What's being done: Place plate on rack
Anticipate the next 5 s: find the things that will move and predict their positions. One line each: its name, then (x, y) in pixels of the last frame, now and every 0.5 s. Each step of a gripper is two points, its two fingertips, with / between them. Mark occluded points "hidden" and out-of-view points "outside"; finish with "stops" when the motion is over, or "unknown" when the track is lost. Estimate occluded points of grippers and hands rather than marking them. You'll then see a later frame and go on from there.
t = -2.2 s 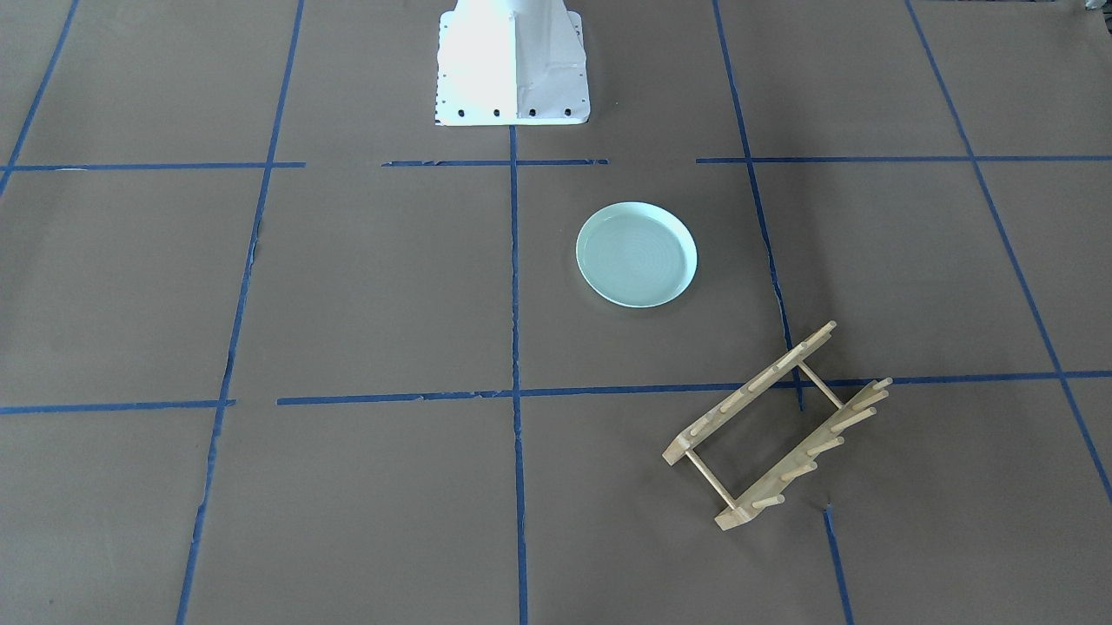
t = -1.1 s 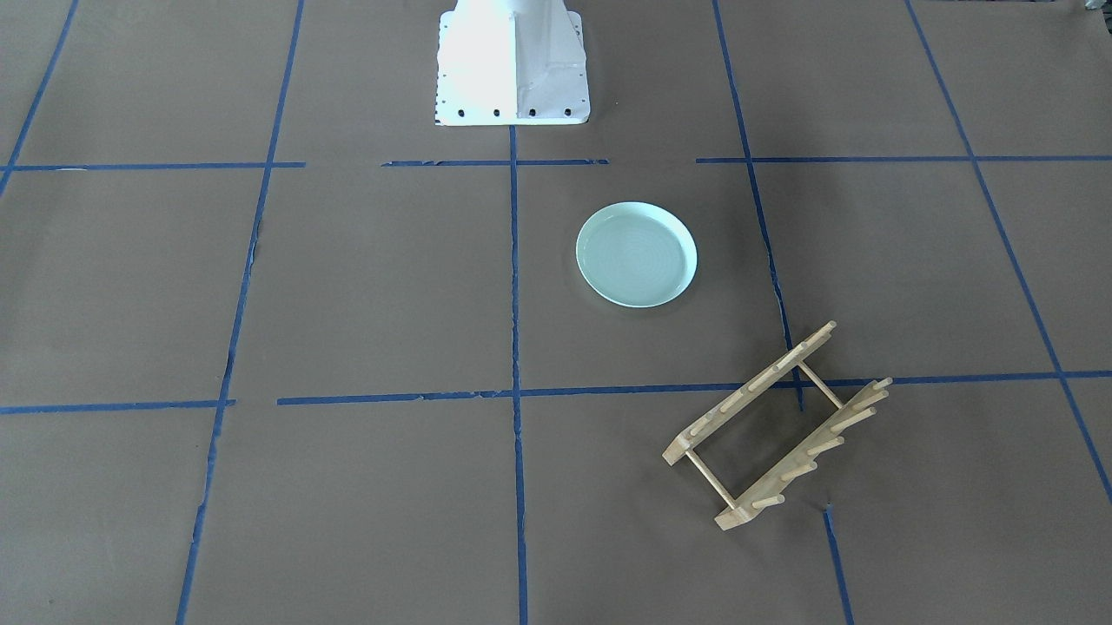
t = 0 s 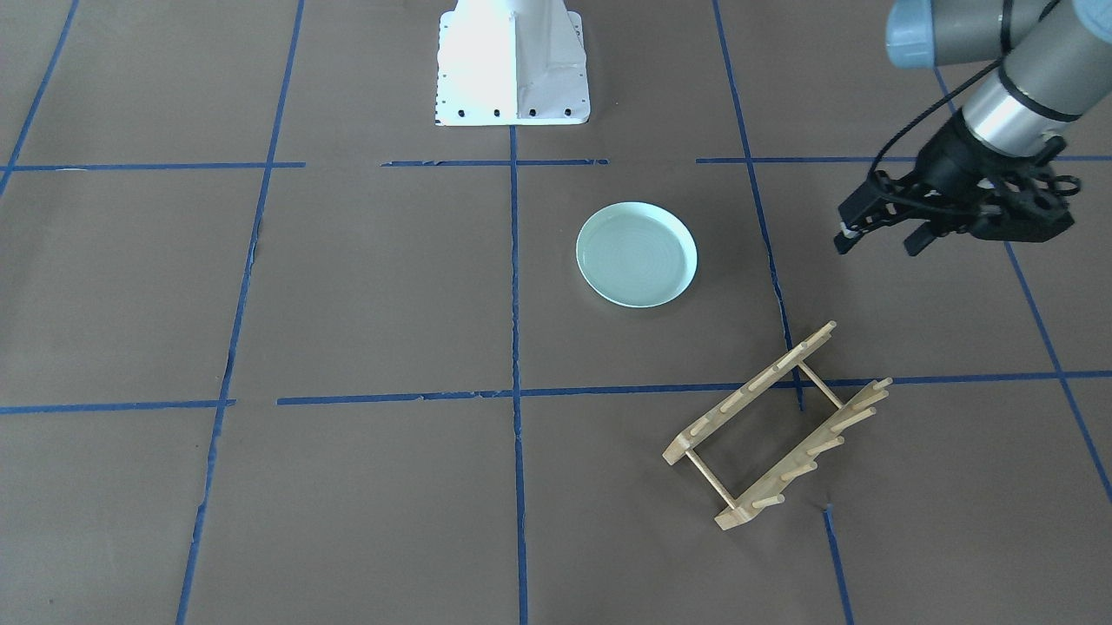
pale green plate: (636, 254) (636, 254) (636, 254) (636, 254) (636, 254) (636, 254) (629, 249) (613, 244) (587, 238) (643, 283) (752, 360)
robot's left gripper: (909, 251)/(844, 248) (728, 260)/(664, 271) (640, 281)/(582, 300) (612, 267)/(562, 283) (596, 261)/(561, 272) (587, 266)/(575, 270) (583, 267)/(581, 267) (551, 235)/(549, 235) (527, 194)/(525, 194) (628, 222)/(627, 220) (788, 329)/(788, 328)

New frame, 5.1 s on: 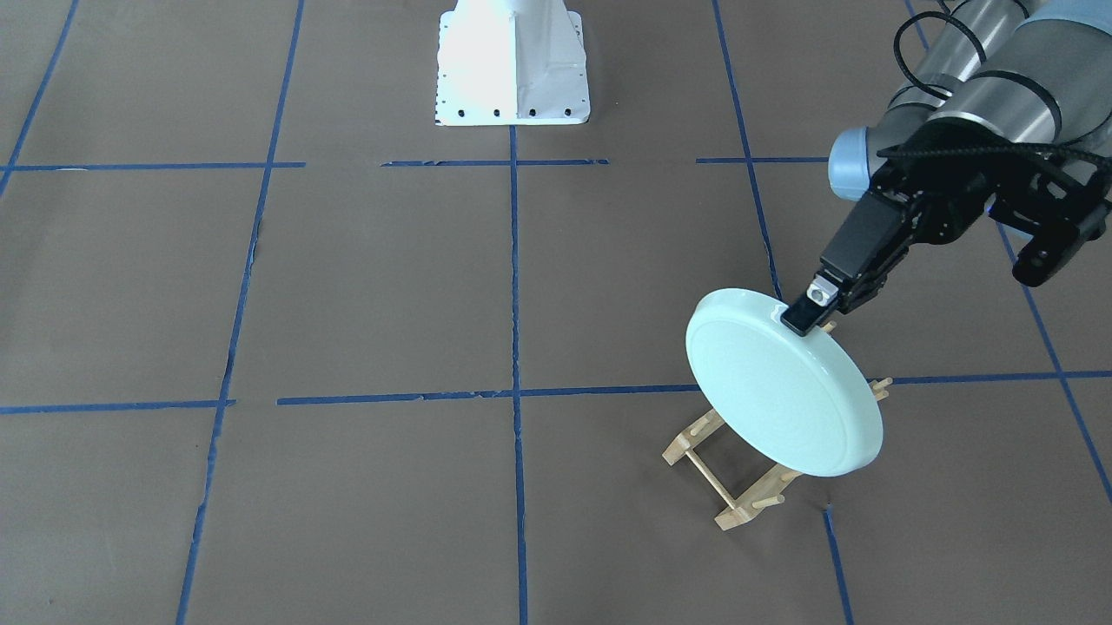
pale green plate: (784, 382) (820, 430) (806, 437) (786, 440) (766, 445) stops
robot's left gripper: (816, 355)/(816, 354) (836, 399)/(836, 398) (808, 413)/(808, 412) (780, 409)/(780, 408) (778, 410)/(775, 404) (797, 390)/(782, 385) (891, 339)/(844, 350) (1019, 297)/(944, 300) outside/(1105, 243) outside outside

